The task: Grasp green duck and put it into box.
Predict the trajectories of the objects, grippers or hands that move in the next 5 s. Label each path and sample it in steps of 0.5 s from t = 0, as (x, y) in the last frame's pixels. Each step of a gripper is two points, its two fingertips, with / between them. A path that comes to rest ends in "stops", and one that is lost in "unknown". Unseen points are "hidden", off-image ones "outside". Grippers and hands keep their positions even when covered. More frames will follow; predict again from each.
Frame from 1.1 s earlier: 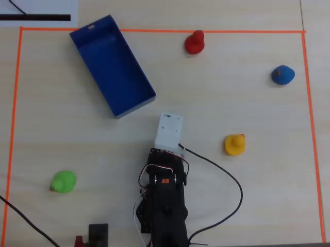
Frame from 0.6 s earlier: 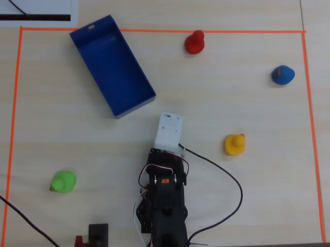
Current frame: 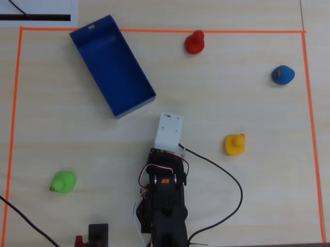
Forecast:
green rubber duck: (63, 182) (63, 182) (63, 182) (63, 182) (63, 182) (63, 182) hidden hidden (63, 182) (63, 181) (72, 167)
gripper: (163, 152)/(162, 151) (163, 152)/(162, 151) (163, 152)/(162, 151) (163, 152)/(161, 152) (157, 139)/(157, 139) (112, 149)/(89, 150) (80, 175)/(54, 182) (71, 176)/(45, 184) (71, 182)/(46, 189) (70, 181)/(45, 187) (71, 177)/(66, 178)

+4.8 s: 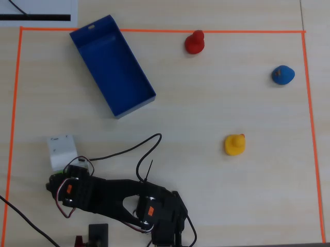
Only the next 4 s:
green rubber duck: (63, 181) (86, 147) (135, 76) hidden (124, 96) stops
gripper: (71, 180)/(56, 183) (83, 147)/(79, 147) (135, 79)/(132, 77) (126, 93)/(112, 84) (144, 93)/(141, 91) (165, 125)/(165, 125) (168, 148)/(168, 148) (170, 153)/(170, 153) (171, 153)/(170, 153)

